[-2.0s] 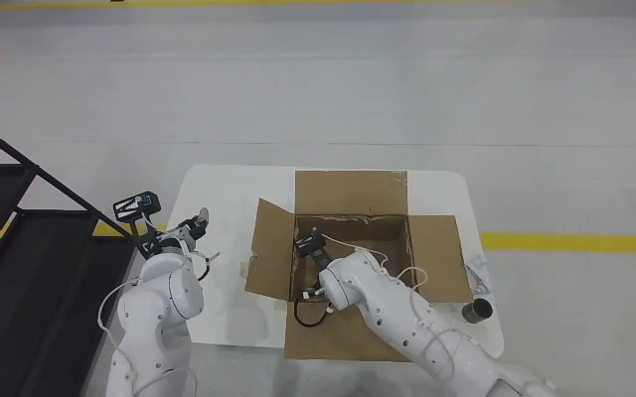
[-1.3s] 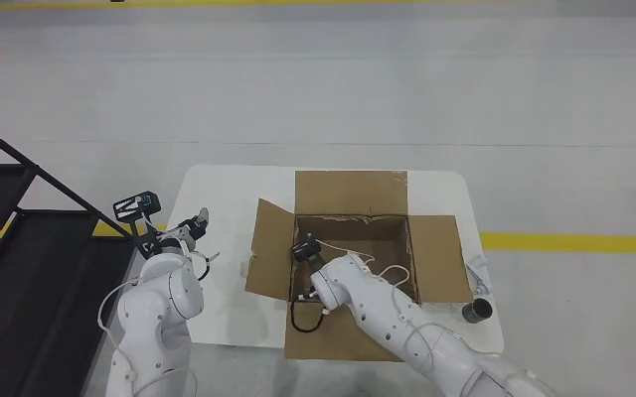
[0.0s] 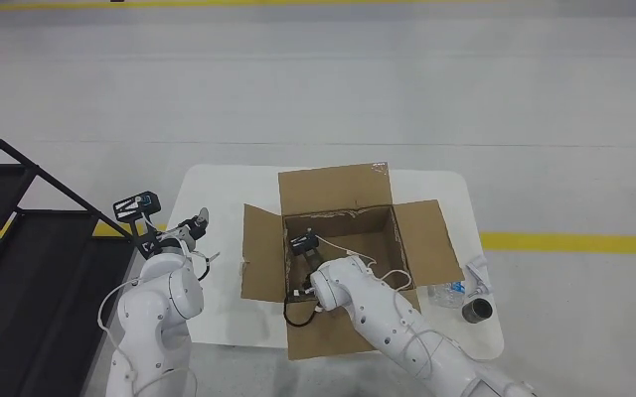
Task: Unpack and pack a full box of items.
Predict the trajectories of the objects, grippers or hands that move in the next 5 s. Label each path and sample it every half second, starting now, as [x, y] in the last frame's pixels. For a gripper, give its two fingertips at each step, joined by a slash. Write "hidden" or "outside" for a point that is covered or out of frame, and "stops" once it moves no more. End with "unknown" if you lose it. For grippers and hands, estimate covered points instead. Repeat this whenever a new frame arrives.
right gripper: [302, 286]/[319, 277] [301, 286]/[318, 277] [300, 287]/[317, 278] [297, 287]/[315, 279] [299, 281]/[317, 276] [299, 278]/[317, 274] [298, 277]/[316, 272] [297, 276]/[315, 270] [295, 277]/[312, 271] [297, 278]/[309, 273] [298, 277]/[306, 273]

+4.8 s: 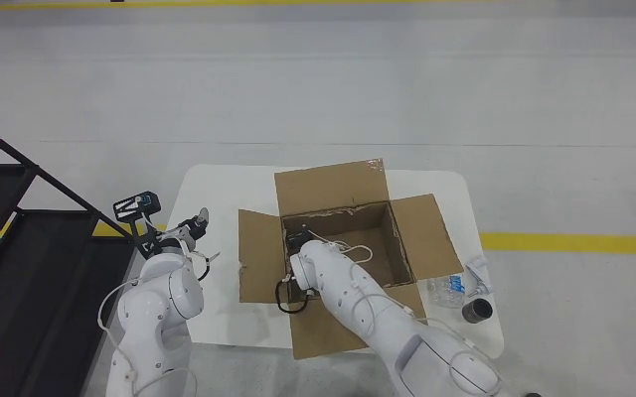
small metallic part: hidden hidden hidden hidden [364, 261] [394, 249] [457, 287] [457, 304] [445, 309] [436, 309] [430, 310]
right gripper: [299, 278]/[307, 274] [297, 275]/[305, 271] [317, 271]/[325, 268] [336, 267]/[345, 264] [359, 259]/[368, 257] [389, 246]/[397, 243] [451, 283]/[460, 280] [452, 301]/[460, 298] [441, 306]/[449, 304] [431, 306]/[440, 305] [428, 305]/[438, 303]

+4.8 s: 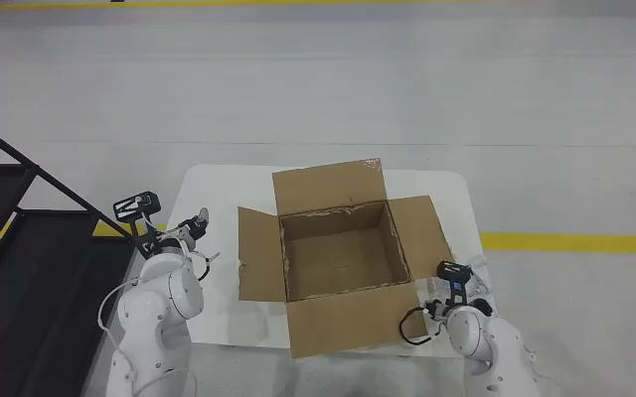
right gripper: [425, 307]/[434, 306] [431, 303]/[444, 300] [437, 296]/[451, 295] [442, 273]/[448, 289] [433, 269]/[438, 279] [433, 289]/[437, 300] [457, 284]/[463, 294] [481, 280]/[488, 288] [497, 286]/[507, 286] [518, 297]/[534, 293] [508, 303]/[526, 298]

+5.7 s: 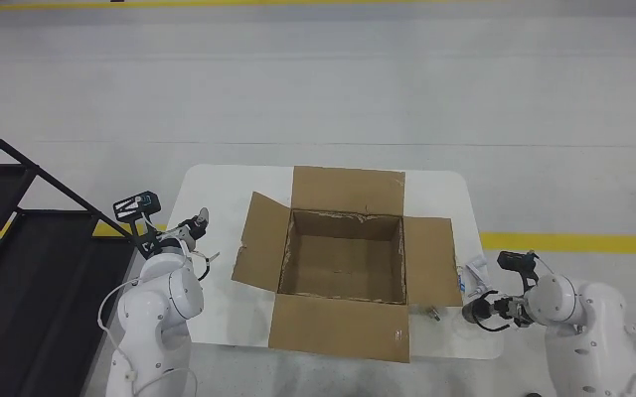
dark metal cup: [477, 311] [477, 311] [477, 311] [489, 302] [501, 293] [487, 283] [465, 273] [401, 266] [349, 270] [340, 273] [329, 276]
left gripper: [205, 208]/[202, 215] [205, 208]/[202, 215] [205, 208]/[202, 215] [205, 208]/[202, 215] [205, 208]/[202, 215] [205, 208]/[202, 215] [205, 208]/[202, 215] [184, 201]/[183, 209] [179, 199]/[178, 207] stops
right gripper: [481, 311]/[502, 304] [473, 310]/[494, 306] [475, 309]/[487, 307] [489, 301]/[500, 298] [504, 293]/[513, 290] [490, 284]/[499, 280] [469, 275]/[478, 270] [401, 267]/[411, 263] [346, 271]/[356, 267] [336, 274]/[346, 270] [326, 276]/[336, 273]

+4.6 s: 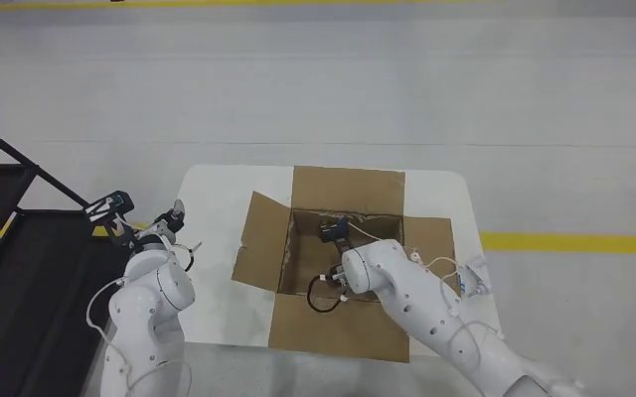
dark metal cup: [339, 274] [326, 276] [313, 279] [306, 278] [304, 277] [303, 277] [303, 277] [303, 277] [303, 277] [301, 277] [296, 278]
right gripper: [335, 275]/[345, 271] [323, 277]/[333, 273] [311, 279]/[321, 275] [313, 269]/[327, 265] [329, 247]/[347, 243] [387, 235]/[406, 234] [424, 241]/[442, 238] [482, 245]/[502, 242] [455, 263]/[479, 261] [445, 268]/[470, 267] [437, 272]/[463, 271]

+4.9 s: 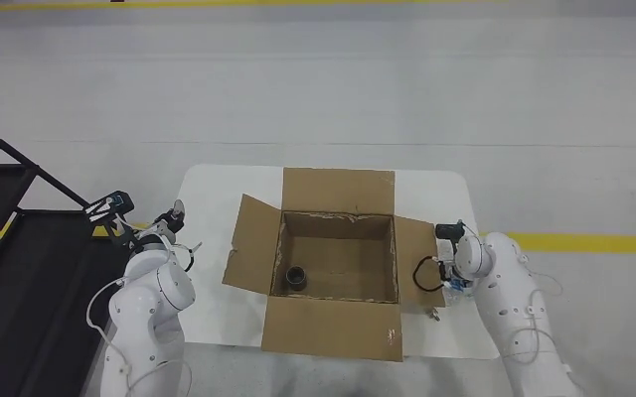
clear plastic bottle with blue label: [450, 276] [449, 276] [451, 274] [468, 261] [473, 247] [436, 248] [380, 259] [342, 267] [336, 269] stops
right gripper: [437, 272]/[464, 271] [437, 274]/[461, 273] [440, 273]/[461, 272] [450, 260]/[476, 259] [449, 242]/[479, 242] [414, 242]/[443, 242] [363, 256]/[389, 254] [327, 265]/[352, 263] [321, 267]/[347, 265] [319, 267]/[348, 265] [313, 257]/[345, 254]

